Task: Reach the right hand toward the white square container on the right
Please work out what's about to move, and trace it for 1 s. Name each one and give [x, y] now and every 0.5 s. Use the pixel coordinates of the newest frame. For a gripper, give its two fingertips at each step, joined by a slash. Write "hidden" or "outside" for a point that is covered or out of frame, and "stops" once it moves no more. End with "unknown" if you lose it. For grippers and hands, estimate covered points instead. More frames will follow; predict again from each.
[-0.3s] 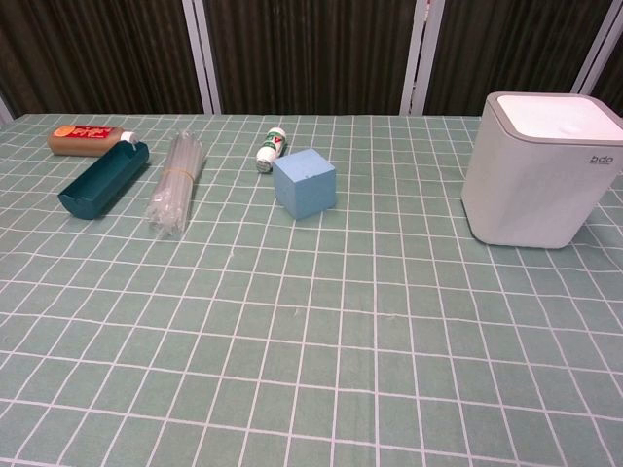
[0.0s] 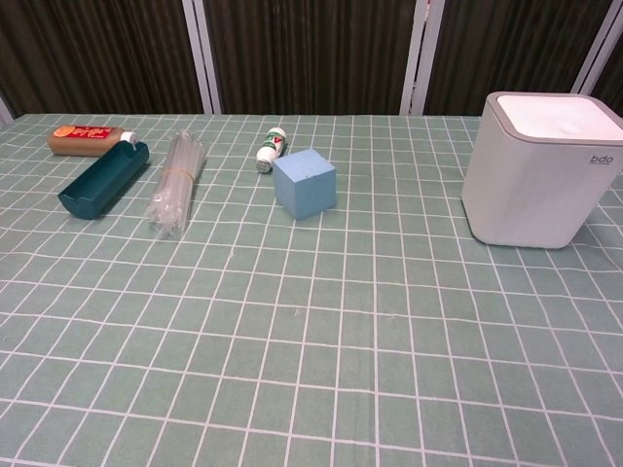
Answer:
right gripper: outside [591, 105]/[621, 206] [554, 131]/[614, 232]

